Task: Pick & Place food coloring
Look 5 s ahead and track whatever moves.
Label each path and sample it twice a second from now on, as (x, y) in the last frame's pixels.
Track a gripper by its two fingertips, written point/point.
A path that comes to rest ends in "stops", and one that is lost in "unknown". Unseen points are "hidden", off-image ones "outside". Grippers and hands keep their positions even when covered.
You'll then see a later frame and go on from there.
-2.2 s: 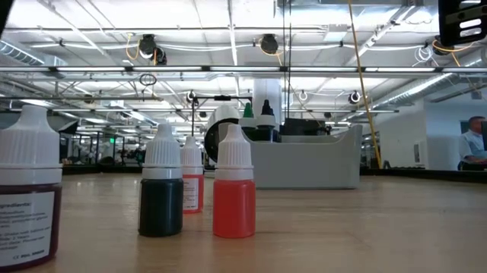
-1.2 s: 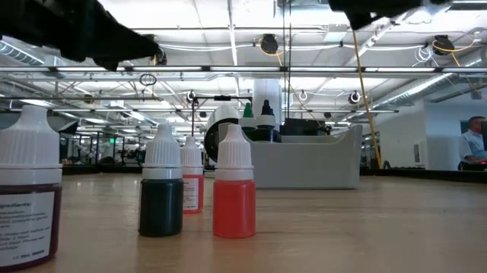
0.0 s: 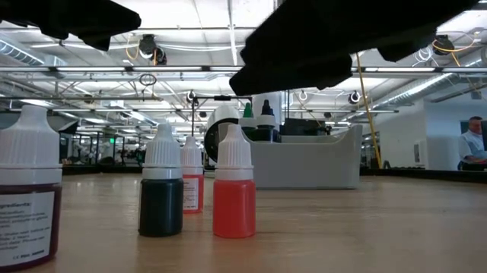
red food coloring bottle: (234, 184) (238, 184) (238, 184) (239, 183) (261, 119) (287, 65) (294, 92) (302, 119) (301, 131) (297, 139) (298, 143)
robot's left gripper: (141, 19)/(138, 16) (140, 19)/(138, 17) (140, 20)/(138, 17) (141, 19)/(138, 16) (141, 19)/(138, 16) (141, 16)/(138, 13) (142, 17)/(140, 14) (146, 25)/(144, 23) (153, 33)/(151, 30) stops
robot's right gripper: (227, 76)/(227, 97) (198, 135)/(204, 145) (205, 153)/(211, 157) (202, 182)/(211, 181) (209, 181)/(210, 181) (291, 7)/(290, 12) (306, 93)/(307, 93) (303, 126)/(304, 126) (291, 143)/(293, 143) stops

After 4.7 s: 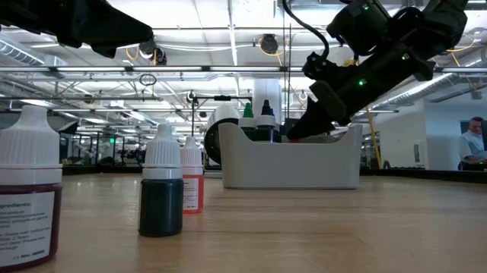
gray plastic caddy: (291, 158) (295, 158) (303, 158) stops
robot's left gripper: (153, 32)/(151, 30) (153, 33)/(151, 31) (153, 35)/(151, 33) (152, 38)/(150, 36) (143, 48)/(140, 45) (169, 61)/(166, 57) (155, 78)/(139, 70) (182, 137)/(147, 123) (182, 163)/(148, 156) (181, 172)/(148, 169) (171, 170)/(161, 169)
robot's right gripper: (288, 142)/(291, 142) (290, 150)/(292, 150) (289, 161)/(291, 160) (295, 136)/(298, 136) (332, 76)/(332, 76) (388, 66)/(388, 66) (396, 62)/(396, 63) stops

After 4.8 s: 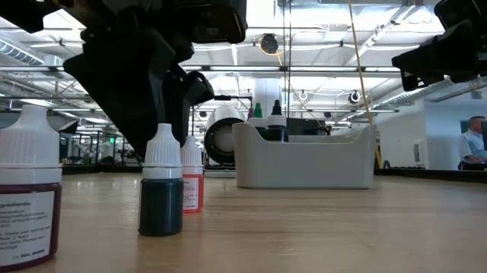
yellow food coloring bottle: hidden hidden (291, 13) (314, 72) (333, 124) (339, 140) hidden hidden hidden hidden hidden
robot's left gripper: (177, 170)/(158, 168) (161, 153)/(152, 150) outside (334, 82)/(335, 81) (339, 114)/(340, 114) (342, 143)/(344, 143) (339, 151)/(341, 151) (337, 130)/(345, 129) outside outside outside
robot's right gripper: (395, 62)/(395, 62) (395, 62)/(395, 62) (393, 63)/(393, 63) (395, 51)/(395, 51) (399, 46)/(399, 46) (399, 48)/(399, 48) (399, 49)/(399, 49) (400, 55)/(400, 55) (399, 48)/(399, 48) (396, 51)/(396, 51) (392, 48)/(391, 48)

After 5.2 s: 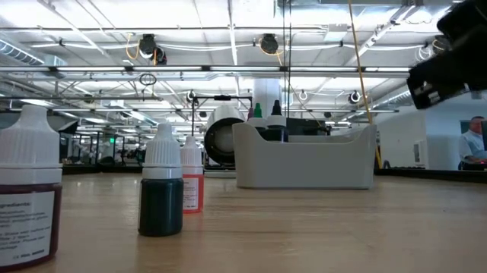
robot's left gripper: outside outside outside outside (154, 43)/(153, 43) (139, 57)/(137, 56) (149, 73)/(147, 73) (151, 77)/(149, 76) (132, 85)/(128, 84) (131, 88)/(127, 87) (128, 97)/(123, 96)
robot's right gripper: (412, 69)/(412, 69) (430, 102)/(430, 102) (485, 20)/(485, 20) outside (422, 14)/(422, 14) (376, 36)/(376, 36) (347, 49)/(347, 49) outside (177, 37)/(165, 48) (158, 81)/(142, 81) (167, 141)/(150, 135)

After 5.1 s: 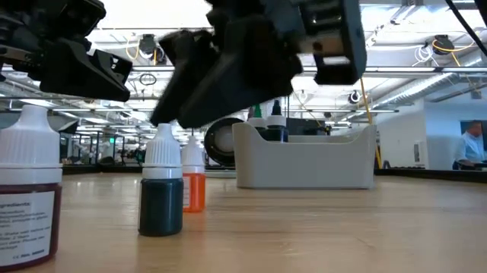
orange food coloring bottle: (193, 176) (195, 176) (197, 177) (198, 177) (201, 177) (212, 136) (275, 95) (314, 116) (320, 148) stops
robot's left gripper: (128, 97)/(124, 97) (128, 97)/(124, 97) (129, 97)/(125, 97) (129, 97)/(125, 97) (129, 97)/(125, 97) (130, 97)/(125, 96) (129, 98)/(125, 97) (129, 97)/(125, 96) (133, 97)/(129, 97) (146, 84)/(143, 83) (146, 82)/(144, 81)
robot's right gripper: (170, 138)/(152, 133) (193, 161)/(172, 157) (185, 165)/(169, 161) (192, 170)/(177, 167) (191, 166)/(182, 166) (199, 128)/(193, 127) (269, 39)/(265, 40) (313, 117)/(312, 116) (316, 144)/(315, 143) stops

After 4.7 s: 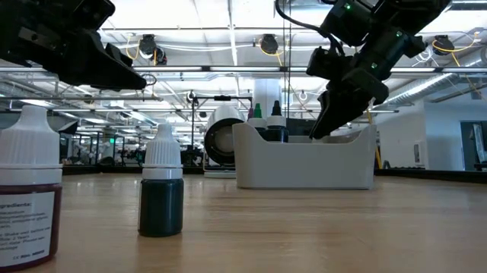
robot's left gripper: (146, 84)/(143, 83) (146, 82)/(144, 81) (147, 80)/(145, 78) (147, 79)/(145, 78) (147, 80)/(145, 78) (136, 71)/(133, 69) (111, 42)/(105, 36) outside outside outside (64, 151)/outside
robot's right gripper: (314, 141)/(313, 141) (314, 141)/(313, 141) (313, 141)/(312, 141) (312, 141)/(312, 141) (312, 141)/(311, 141) (330, 45)/(328, 47) (384, 37)/(384, 37) (395, 34)/(394, 34) (402, 36)/(402, 36) (406, 34)/(406, 34) (406, 34)/(406, 34)

